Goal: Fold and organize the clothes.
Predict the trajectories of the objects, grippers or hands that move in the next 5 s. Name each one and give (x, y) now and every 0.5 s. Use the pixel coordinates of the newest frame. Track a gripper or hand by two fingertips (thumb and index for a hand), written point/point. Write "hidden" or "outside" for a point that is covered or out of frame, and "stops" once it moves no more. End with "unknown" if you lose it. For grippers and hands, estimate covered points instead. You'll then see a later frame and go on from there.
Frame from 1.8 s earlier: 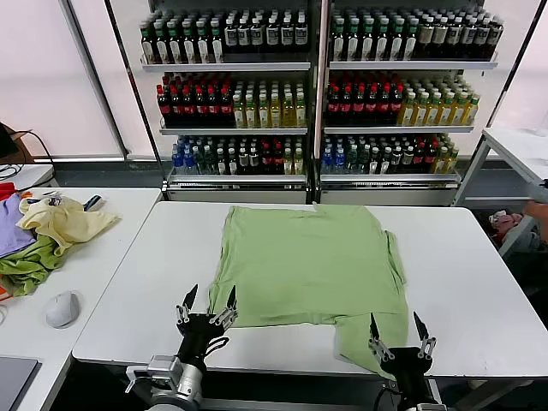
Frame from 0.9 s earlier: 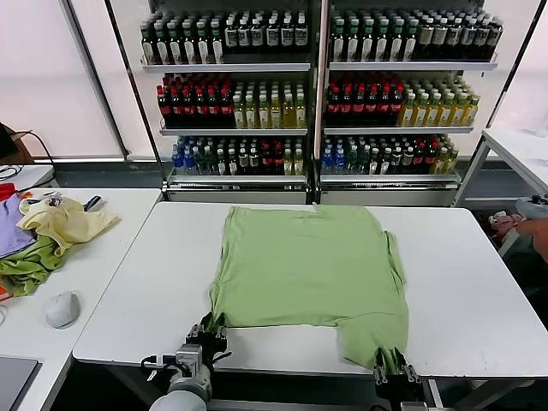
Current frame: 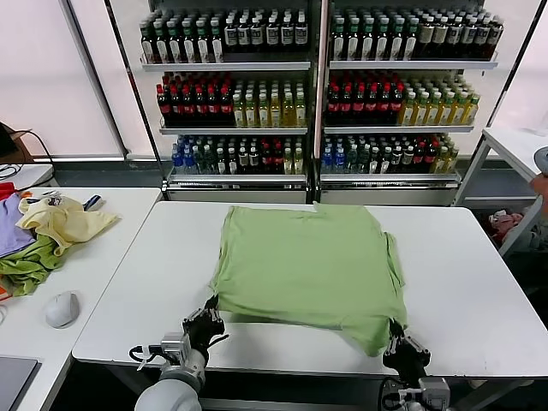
light green shirt: (311, 271) (309, 254) (308, 249) (308, 248) (307, 249) (306, 249) (308, 261) (310, 282) (310, 291) stops
human hand: (546, 158)/(531, 183) (546, 152)/(515, 175) (541, 149)/(505, 175) (544, 158)/(507, 182) (540, 165)/(506, 191) (533, 169)/(504, 200) (541, 183)/(523, 210) (546, 174)/(537, 195) (537, 158)/(523, 179) (521, 149)/(501, 174) (505, 140)/(479, 169)
robot's left gripper: (214, 293)/(216, 293) (221, 267)/(223, 267) (227, 256)/(229, 256) (214, 253)/(230, 255) (212, 267)/(237, 269) (221, 274)/(228, 275) (219, 290)/(222, 290) (216, 317)/(219, 317) (198, 289)/(220, 291) (205, 251)/(235, 254) (204, 240)/(232, 243)
robot's right gripper: (398, 307)/(395, 307) (395, 265)/(392, 265) (376, 246)/(373, 247) (390, 252)/(368, 256) (405, 277)/(377, 280) (394, 287)/(384, 287) (395, 306)/(391, 306) (414, 316)/(400, 318) (423, 272)/(388, 275) (387, 234)/(356, 237) (375, 221)/(347, 224)

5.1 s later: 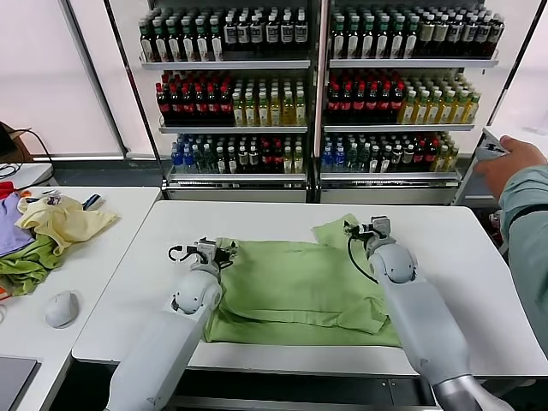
light green shirt: (310, 291) (307, 290) (303, 287) (302, 284) (303, 279) (305, 291) (303, 302) (303, 303) (303, 303) (297, 302) (274, 300)
human hand: (502, 139)/(474, 168) (500, 143)/(475, 172) (507, 137)/(482, 170) (529, 120)/(497, 154) (543, 128)/(511, 162) (542, 147)/(511, 182) (543, 155)/(508, 187) (535, 161)/(507, 191) (516, 180)/(496, 214) (503, 179)/(485, 213) (492, 144)/(460, 179)
robot's left gripper: (203, 241)/(231, 244) (206, 245)/(229, 248) (219, 249)/(225, 249) (219, 236)/(221, 236) (216, 237)/(218, 237) (215, 260)/(217, 261) (212, 279)/(218, 281) (195, 278)/(220, 281) (194, 288)/(224, 287) (206, 298)/(216, 296) (167, 284)/(170, 284)
robot's right gripper: (374, 221)/(347, 224) (362, 229)/(343, 231) (354, 233)/(350, 233) (360, 216)/(358, 216) (373, 216)/(371, 216) (387, 249)/(385, 249) (381, 273)/(375, 273) (395, 278)/(368, 279) (399, 283)/(364, 285) (399, 282)/(364, 284) (399, 278)/(363, 280)

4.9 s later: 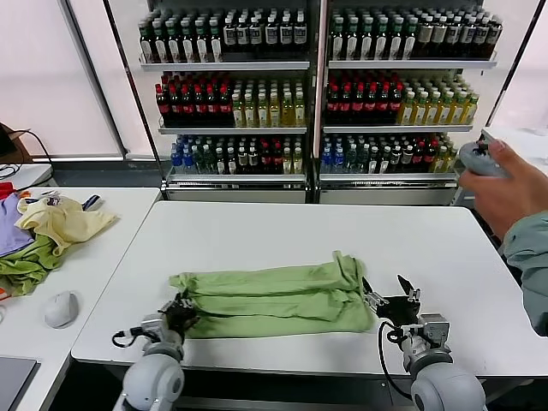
light green shirt: (276, 301) (265, 297) (257, 294) (273, 292) (274, 295) (274, 295) (274, 295) (273, 295) (245, 292) (212, 283) (227, 272)
human hand: (492, 144)/(460, 179) outside outside outside (531, 158)/(513, 175) (535, 170)/(511, 195) (531, 179)/(507, 212) (513, 177)/(498, 212) (499, 150)/(485, 183) (503, 119)/(477, 154) outside
robot's left gripper: (181, 291)/(184, 290) (151, 262)/(154, 261) (233, 257)/(235, 257) (285, 264)/(293, 262) (291, 267)/(316, 263) (215, 275)/(245, 271) (212, 292)/(244, 293) (222, 299)/(239, 300) (213, 293)/(215, 293) (140, 258)/(142, 257) (210, 248)/(213, 248)
robot's right gripper: (399, 279)/(364, 281) (397, 278)/(362, 280) (399, 274)/(363, 277) (401, 271)/(366, 273) (398, 271)/(363, 273) (392, 269)/(358, 272) (394, 269)/(359, 271) (395, 267)/(361, 269) (394, 266)/(359, 268) (389, 264)/(354, 267) (397, 267)/(361, 268)

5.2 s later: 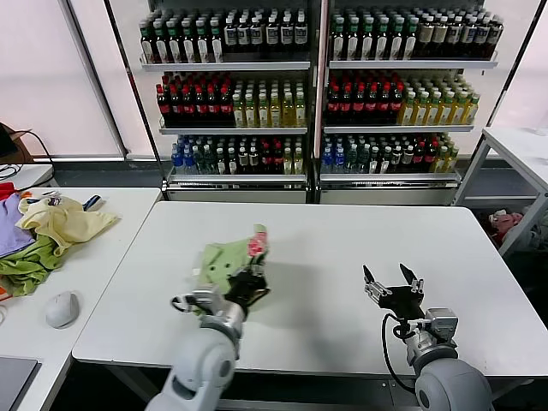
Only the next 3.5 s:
light green shirt: (233, 268) (274, 280) (290, 285) (291, 285) (297, 283) (316, 278) (322, 278) (324, 278)
robot's left gripper: (255, 256)/(257, 256) (320, 263)/(332, 265) (300, 252)/(332, 258) (225, 255)/(260, 256) (210, 264)/(245, 264) (210, 270)/(246, 271) (214, 274)/(250, 276) (218, 274)/(254, 275)
robot's right gripper: (401, 268)/(365, 269) (408, 265)/(371, 267) (394, 265)/(359, 266) (361, 279)/(330, 282) (348, 283)/(334, 284) (365, 267)/(362, 268) (386, 254)/(364, 257) (413, 257)/(376, 260)

